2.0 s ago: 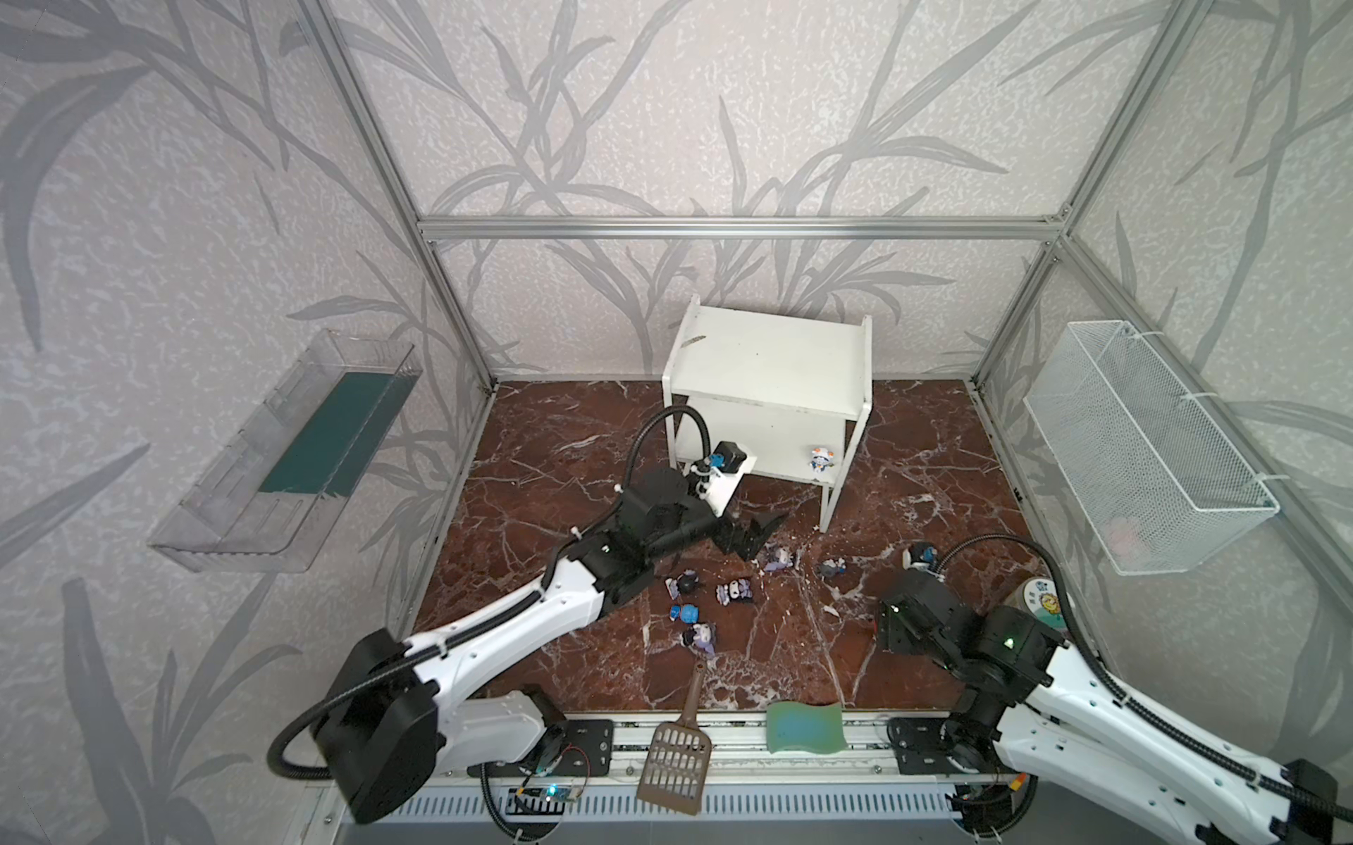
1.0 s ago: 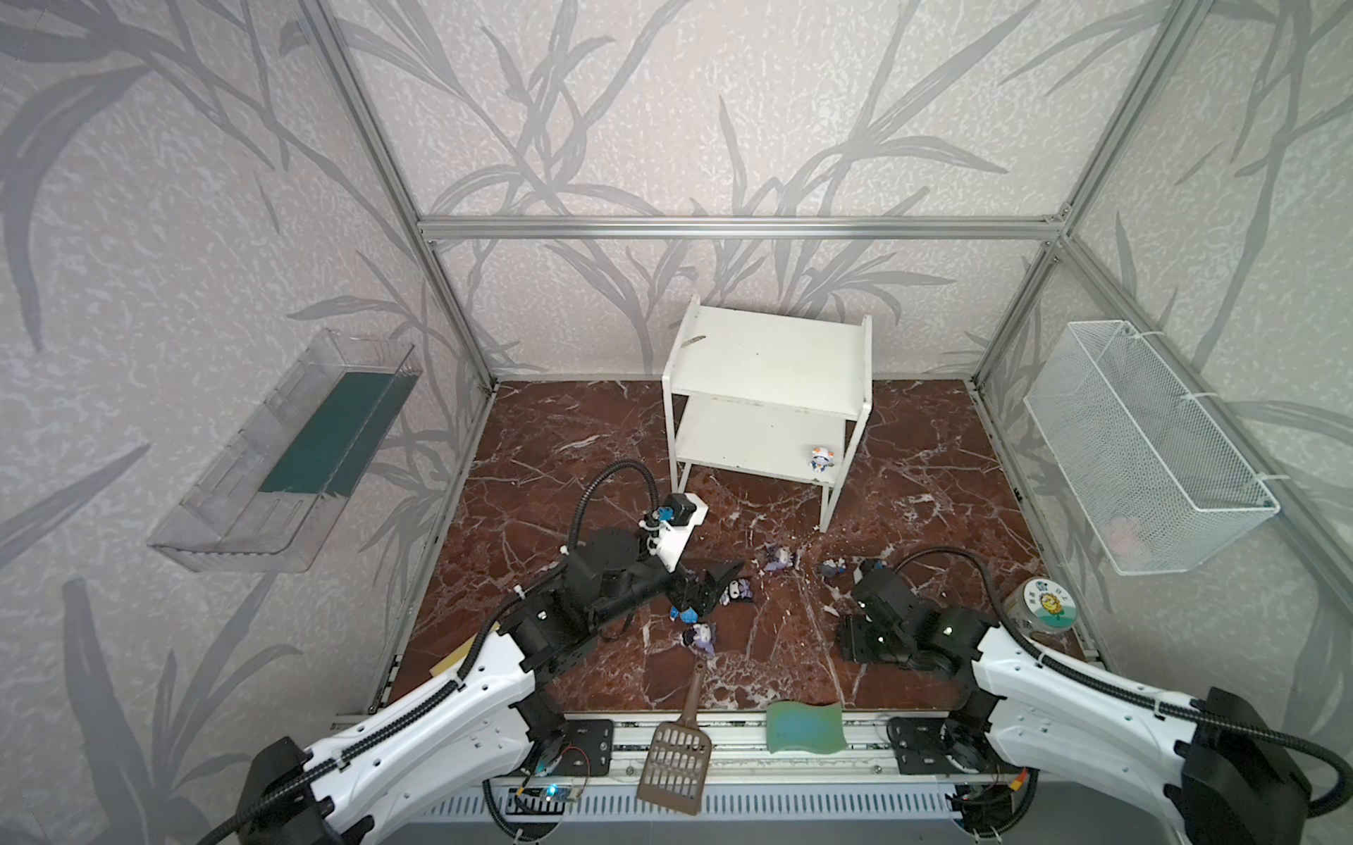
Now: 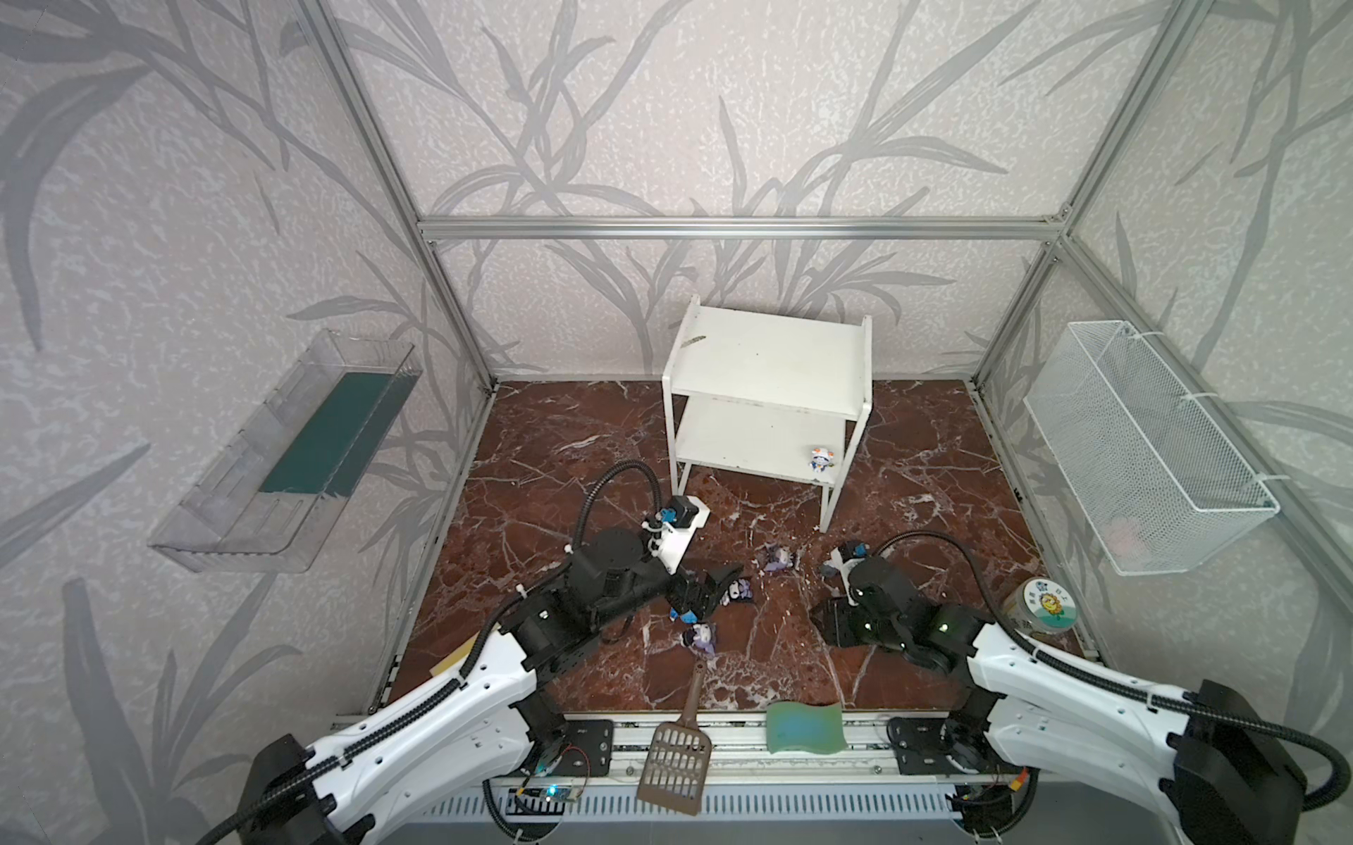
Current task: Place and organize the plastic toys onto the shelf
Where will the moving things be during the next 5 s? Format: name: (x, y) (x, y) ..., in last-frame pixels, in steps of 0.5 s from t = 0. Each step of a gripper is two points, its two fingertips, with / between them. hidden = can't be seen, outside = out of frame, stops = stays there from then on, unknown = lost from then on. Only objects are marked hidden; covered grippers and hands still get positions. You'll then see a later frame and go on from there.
red, white and black toy figure: hidden (848, 602) hidden hidden hidden hidden (841, 606) hidden hidden (795, 617) hidden
robot's right gripper: (809, 611)/(832, 608) (839, 598)/(872, 602) (833, 608)/(865, 614) (776, 599)/(802, 590) (830, 607)/(853, 608) (832, 618)/(845, 619) (827, 615)/(836, 614) (821, 629)/(831, 625) (798, 643)/(822, 626) (795, 638)/(832, 622) (781, 625)/(811, 620)

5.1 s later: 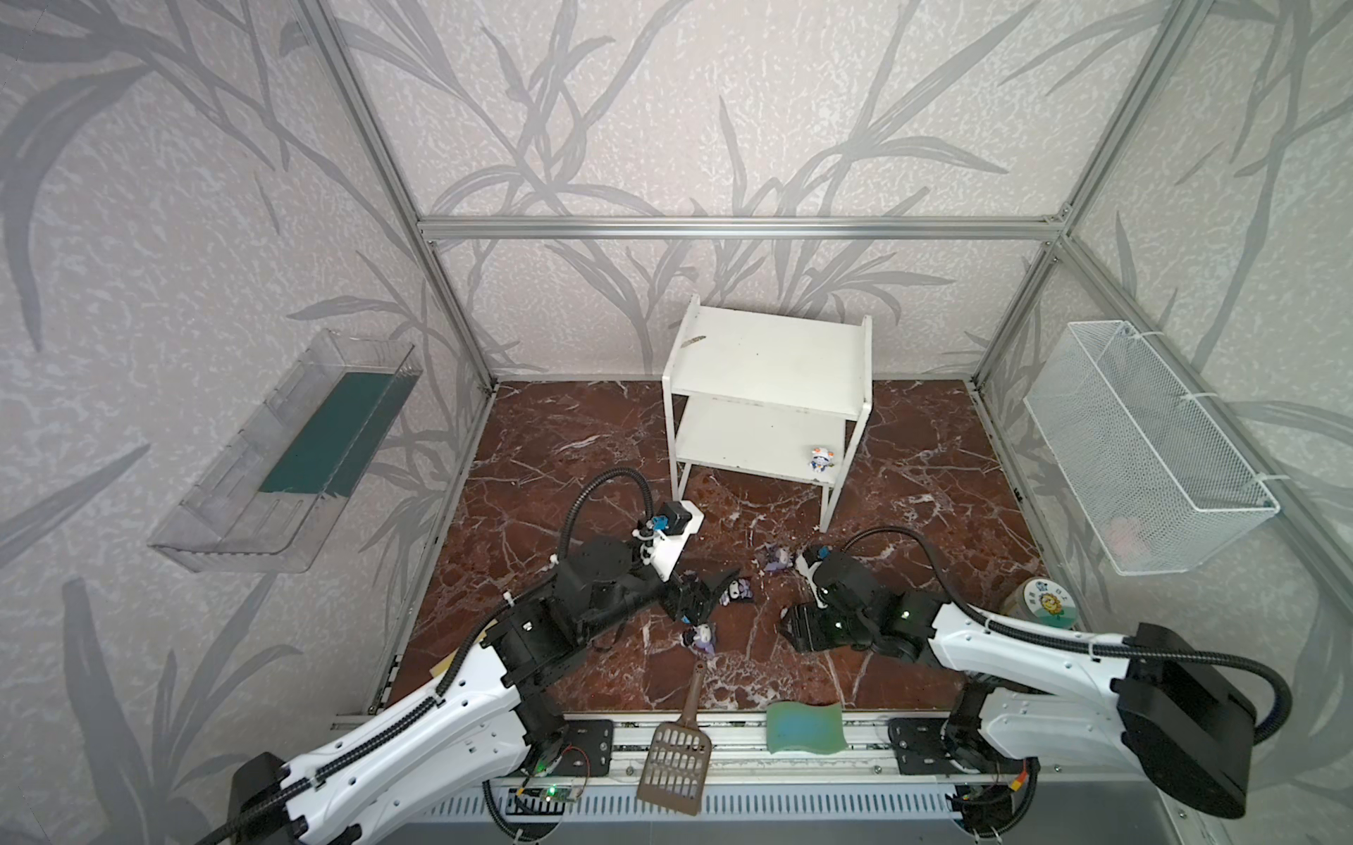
red, white and black toy figure: hidden hidden hidden (782, 611) (781, 601) (789, 597) (790, 594) (788, 585) (784, 557) (785, 484) (789, 469)
robot's left gripper: (697, 525)/(739, 570) (697, 527)/(739, 572) (698, 527)/(739, 572) (698, 528)/(739, 573) (724, 546)/(756, 596) (762, 563)/(783, 606) (784, 584)/(795, 611) (788, 588)/(795, 605) (783, 555)/(790, 571) (782, 469)/(788, 483) (791, 455)/(797, 467)
robot's right gripper: (777, 625)/(804, 621) (770, 625)/(787, 621) (776, 631)/(792, 626) (779, 632)/(788, 629) (779, 612)/(784, 604) (783, 613)/(787, 604) (785, 615)/(788, 605) (784, 615)/(788, 605) (804, 630)/(821, 595) (824, 636)/(853, 602) (826, 634)/(857, 601)

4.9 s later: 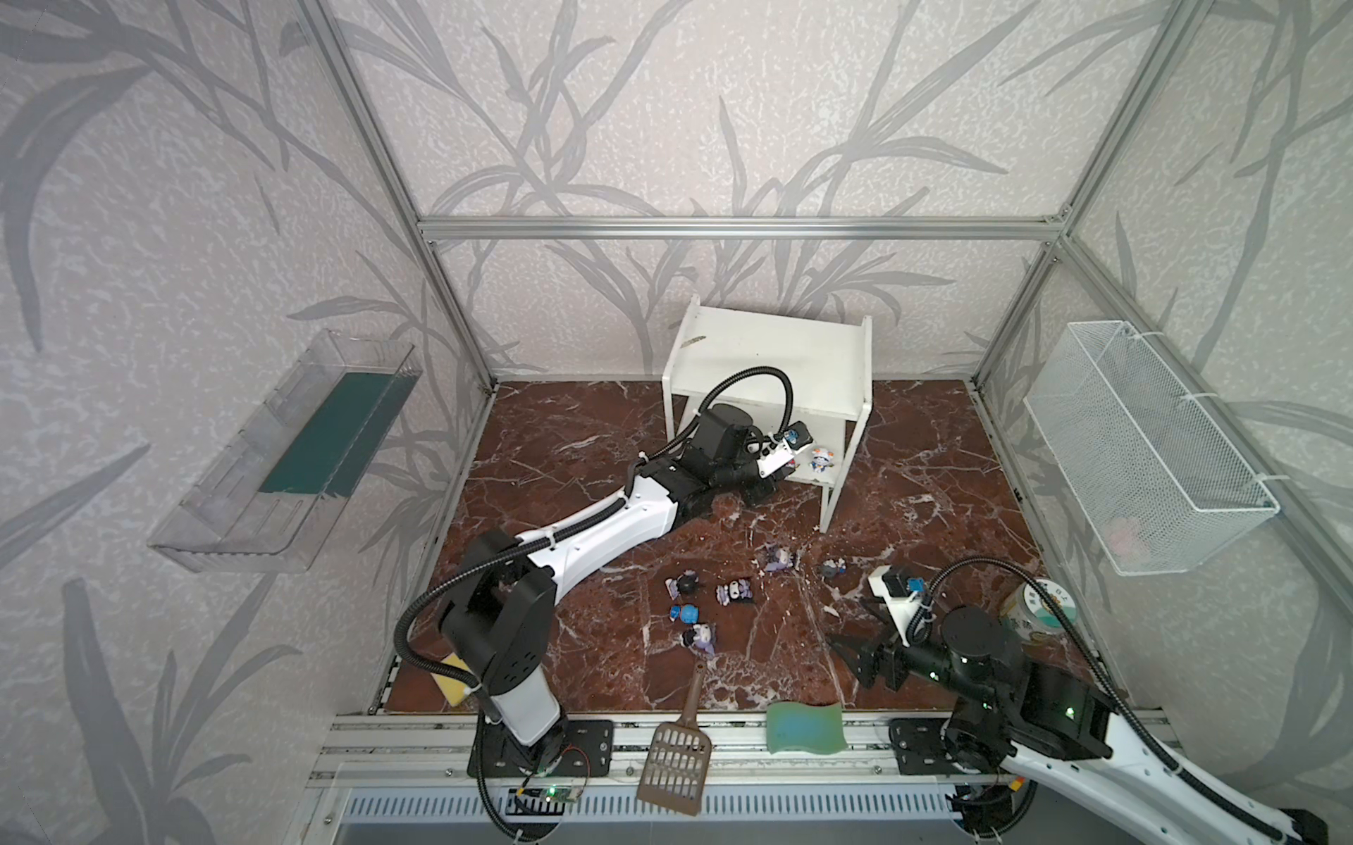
robot's left gripper: (788, 456)/(795, 469) (795, 452)/(801, 464) (794, 445)/(801, 458) (793, 443)/(802, 460) (790, 439)/(802, 461) (786, 438)/(797, 458) (777, 437)/(788, 456) (774, 438)/(785, 457) (756, 444)/(775, 474) (736, 481)/(776, 534) (698, 504)/(742, 554)
robot's right gripper: (826, 633)/(857, 601) (826, 633)/(857, 601) (827, 634)/(858, 602) (827, 634)/(858, 602) (827, 634)/(858, 602) (827, 634)/(858, 602) (827, 634)/(858, 602) (827, 634)/(858, 602) (832, 622)/(870, 599) (846, 599)/(885, 597) (847, 554)/(867, 555)

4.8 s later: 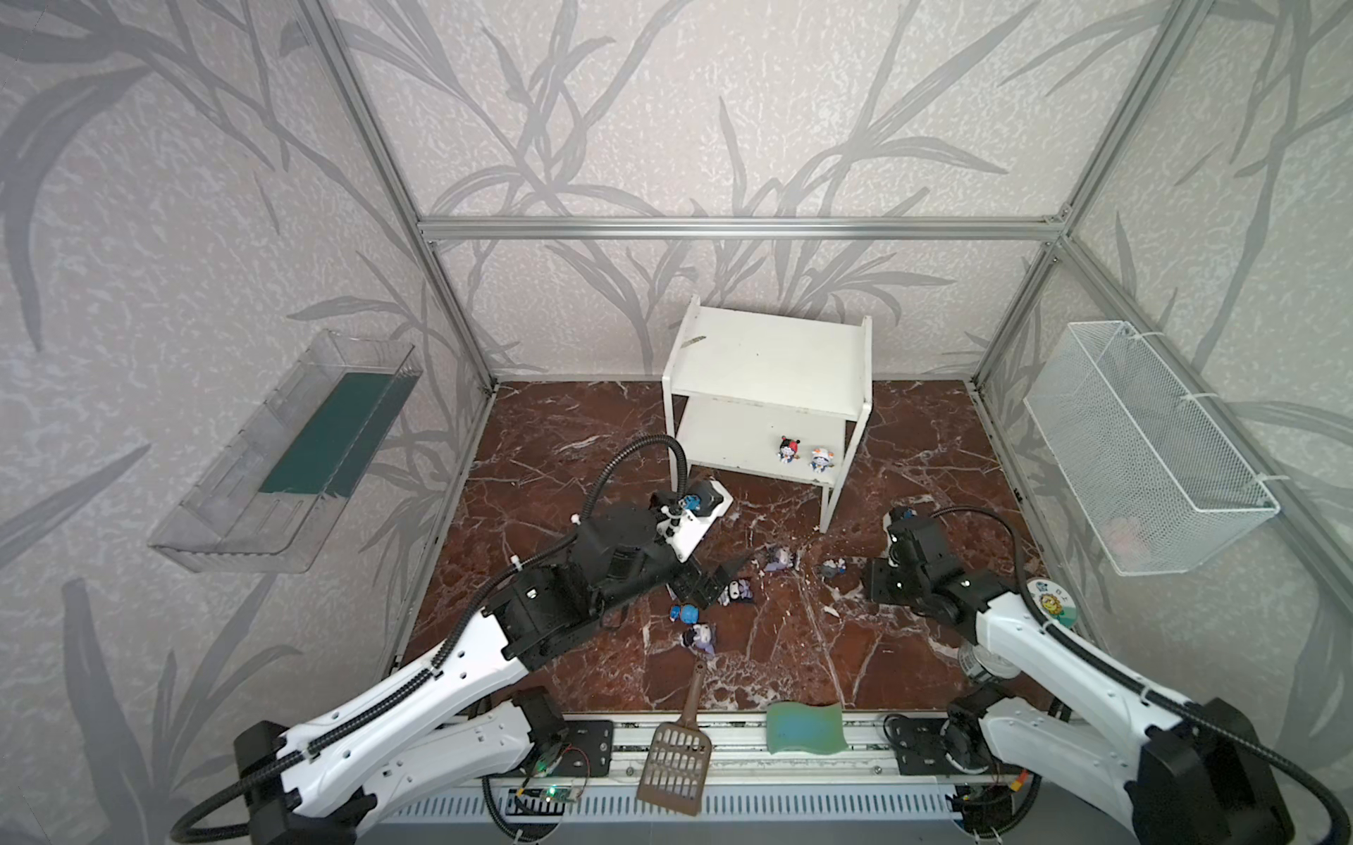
small blue and grey toy figure: (833, 566) (833, 566) hidden hidden hidden (828, 616) (822, 625) (817, 633) (812, 632) (810, 632) (789, 611)
robot's right gripper: (860, 571)/(884, 574) (833, 548)/(850, 548) (822, 569)/(837, 569) (816, 602)/(831, 600) (825, 587)/(839, 587) (827, 587)/(836, 587) (830, 620)/(839, 619) (828, 638)/(844, 633) (807, 646)/(825, 640) (806, 646)/(815, 642) (783, 624)/(790, 618)

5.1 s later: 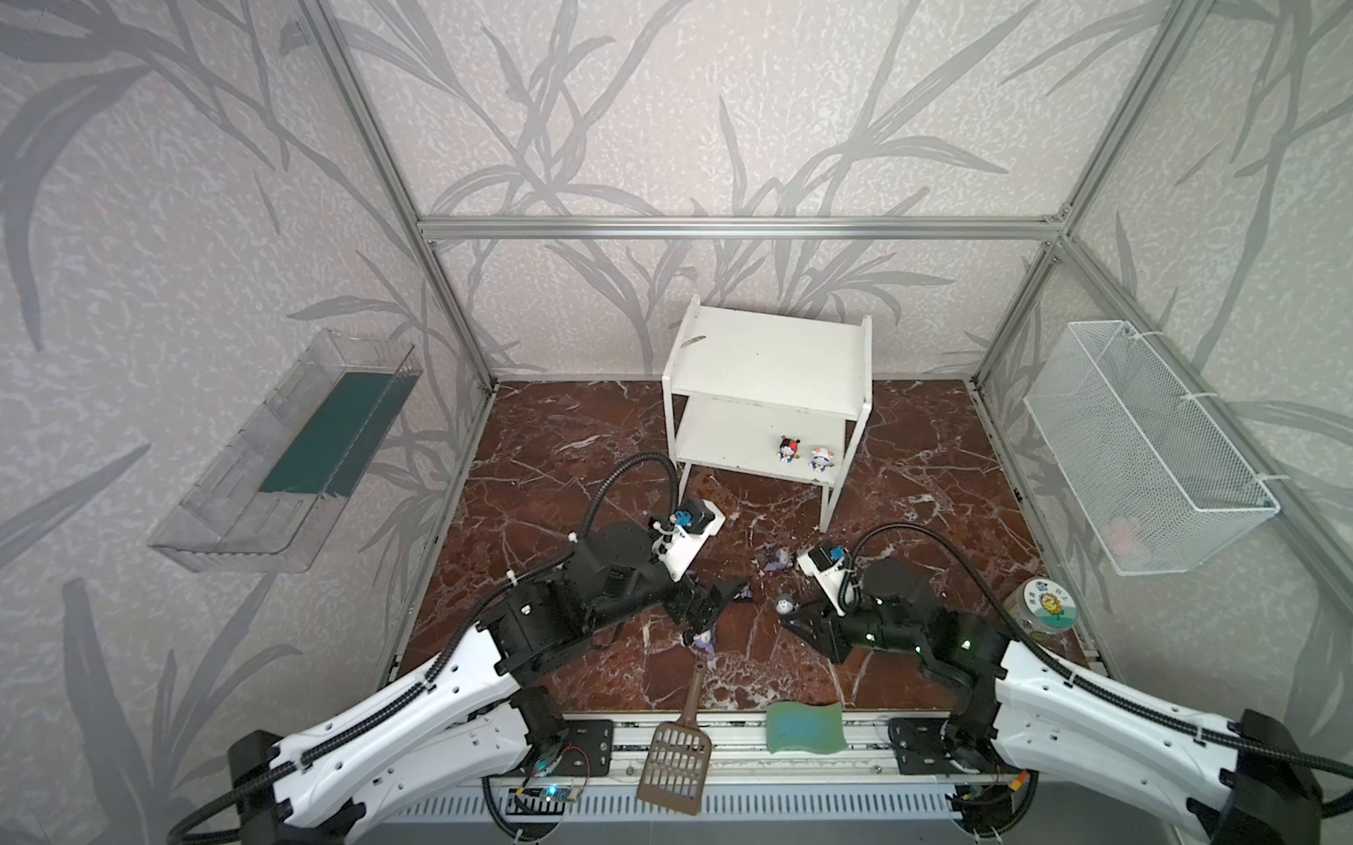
robot's left gripper: (708, 533)/(748, 583) (746, 566)/(774, 611) (765, 583)/(782, 616) (768, 587)/(781, 611) (773, 590)/(780, 604) (760, 520)/(769, 533) (762, 459)/(769, 471) (757, 454)/(764, 465) (757, 449)/(764, 460) stops
robot's right gripper: (779, 619)/(785, 612) (764, 637)/(767, 626) (767, 621)/(771, 609) (765, 616)/(770, 604) (765, 613)/(771, 600) (788, 637)/(809, 594) (823, 634)/(852, 588) stops

